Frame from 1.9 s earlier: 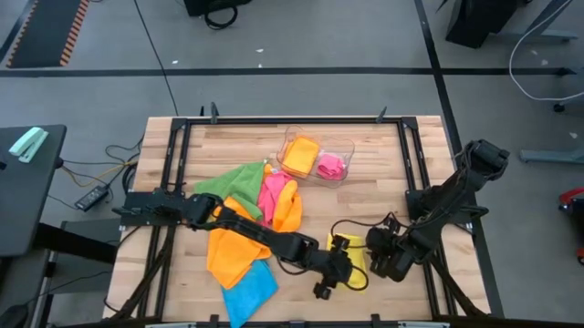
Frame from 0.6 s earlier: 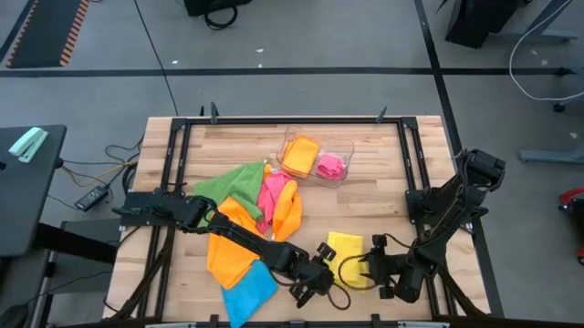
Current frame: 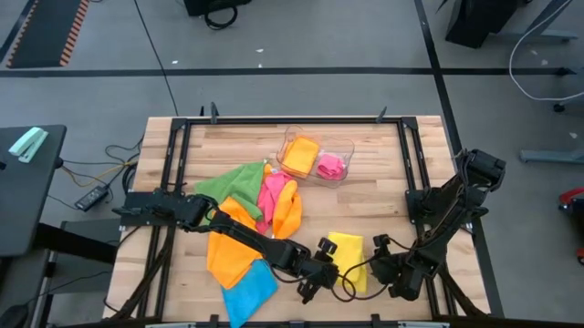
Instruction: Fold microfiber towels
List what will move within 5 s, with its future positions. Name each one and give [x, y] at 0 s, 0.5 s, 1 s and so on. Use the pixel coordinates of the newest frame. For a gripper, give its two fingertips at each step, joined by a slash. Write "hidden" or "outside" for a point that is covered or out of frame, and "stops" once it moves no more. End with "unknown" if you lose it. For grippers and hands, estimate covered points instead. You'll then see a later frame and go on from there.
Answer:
yellow microfiber towel: [346, 261] [341, 261] [321, 253] stops
robot's left gripper: [333, 268]/[329, 276] [325, 279]/[321, 286] [320, 284]/[318, 291] [327, 279]/[325, 288] [328, 280]/[326, 290] [327, 282]/[325, 291] [327, 282]/[325, 291] [328, 282]/[326, 291] [328, 274]/[327, 283] [327, 274]/[326, 282] [332, 275]/[329, 286]
robot's right gripper: [371, 273]/[368, 261] [356, 267]/[354, 256] [332, 262]/[332, 250] [343, 265]/[343, 253] [345, 267]/[345, 255] [345, 267]/[345, 254] [345, 267]/[345, 254] [343, 264]/[344, 252] [342, 262]/[343, 250] [341, 260]/[343, 248] [349, 270]/[348, 258]

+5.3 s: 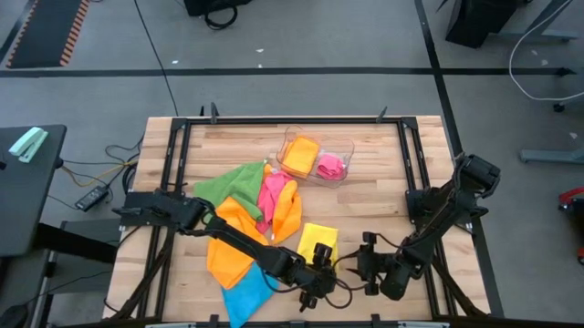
yellow microfiber towel: [317, 251] [317, 249] [317, 247] [319, 253] [321, 257] [320, 258] [319, 258] [317, 259] [316, 262] [317, 264] [318, 266]
robot's left gripper: [334, 271]/[330, 284] [325, 258]/[321, 269] [323, 260]/[323, 261] [325, 258]/[325, 259] [326, 260]/[326, 261] [325, 264]/[325, 265] [326, 264]/[326, 266] [327, 267]/[327, 270] [327, 271]/[326, 273] [329, 272]/[329, 275] [335, 274]/[334, 290]
robot's right gripper: [346, 268]/[346, 256] [345, 270]/[345, 258] [344, 274]/[344, 262] [343, 272]/[343, 260] [341, 275]/[342, 264] [333, 274]/[334, 263] [331, 277]/[332, 265] [320, 266]/[322, 255] [318, 269]/[319, 258] [323, 275]/[323, 263] [323, 274]/[323, 263]

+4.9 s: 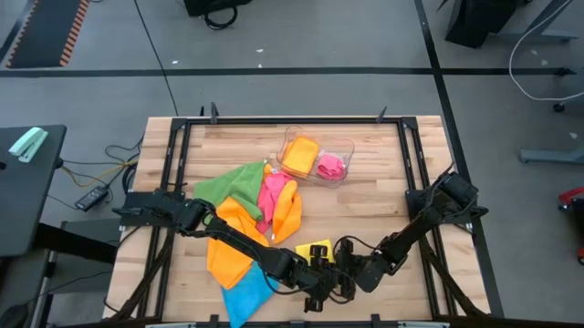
robot's left gripper: [333, 272]/[332, 287] [327, 269]/[325, 284] [319, 262]/[318, 274] [316, 260]/[316, 270] [317, 259]/[317, 269] [318, 259]/[318, 269] [312, 257]/[312, 265] [310, 257]/[310, 265] [309, 275]/[306, 283] [313, 279]/[303, 291] [314, 277]/[305, 287]
robot's right gripper: [322, 275]/[323, 263] [323, 274]/[324, 262] [324, 273]/[324, 262] [324, 276]/[324, 264] [337, 280]/[337, 263] [327, 274]/[327, 256] [324, 281]/[324, 263] [329, 280]/[328, 263] [337, 272]/[336, 254] [341, 268]/[341, 249] [339, 265]/[340, 247]

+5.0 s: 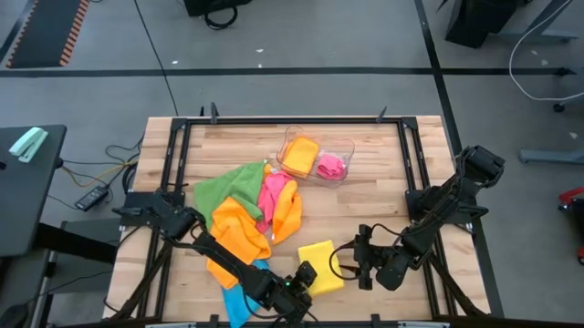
robot's left gripper: [314, 277]/[305, 287] [317, 276]/[309, 286] [321, 277]/[316, 286] [319, 282]/[318, 284] [320, 283]/[320, 285] [321, 283]/[320, 285] [323, 283]/[323, 285] [326, 278]/[326, 280] [324, 282]/[324, 284] [318, 282]/[316, 291] [321, 275]/[321, 282]
robot's right gripper: [339, 265]/[340, 247] [339, 266]/[340, 247] [337, 270]/[337, 252] [331, 303]/[327, 286] [324, 297]/[322, 281] [330, 304]/[326, 281] [327, 297]/[326, 275] [326, 290]/[326, 270] [329, 283]/[327, 273] [331, 281]/[330, 279] [337, 282]/[335, 279]

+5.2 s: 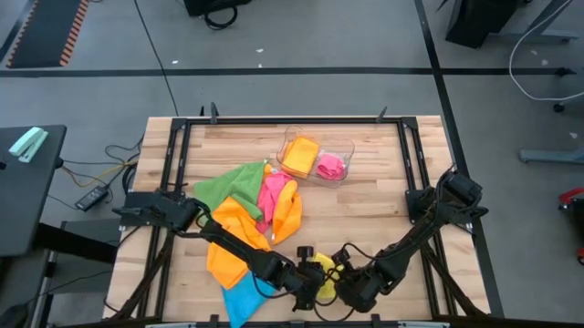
yellow microfiber towel: [323, 276] [327, 274] [343, 270] [360, 266] [368, 265] [367, 244] [357, 245] [347, 246] [341, 257] [337, 267] [334, 271]
robot's left gripper: [321, 275]/[321, 281] [320, 277]/[320, 281] [324, 269]/[324, 272] [315, 270]/[315, 272] [306, 262]/[306, 262] [312, 269]/[312, 269] [326, 290]/[326, 291] [327, 279]/[327, 281] [323, 266]/[323, 266] [313, 264]/[313, 264] [317, 262]/[317, 262]
robot's right gripper: [338, 284]/[336, 281] [332, 287]/[331, 285] [356, 274]/[355, 271] [373, 274]/[373, 271] [379, 273]/[379, 270] [376, 251]/[376, 248] [365, 215]/[365, 212] [352, 244]/[352, 241] [346, 275]/[346, 272] [340, 285]/[340, 282] [338, 288]/[338, 285]

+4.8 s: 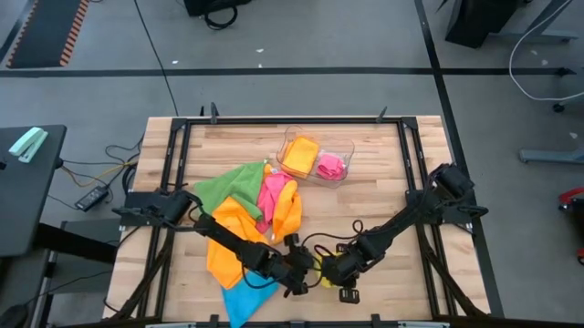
robot's left gripper: [314, 261]/[314, 262] [321, 263]/[321, 264] [320, 264]/[320, 265] [320, 264]/[320, 265] [319, 264]/[319, 265] [313, 263]/[313, 265] [324, 273]/[324, 277] [324, 266]/[325, 280] stops
robot's right gripper: [338, 286]/[338, 283] [337, 288]/[337, 285] [332, 283]/[330, 272] [329, 273]/[326, 261] [328, 270]/[325, 257] [330, 270]/[327, 258] [330, 271]/[327, 258] [330, 271]/[326, 259] [329, 264]/[326, 251] [328, 279]/[325, 264] [327, 277]/[327, 263]

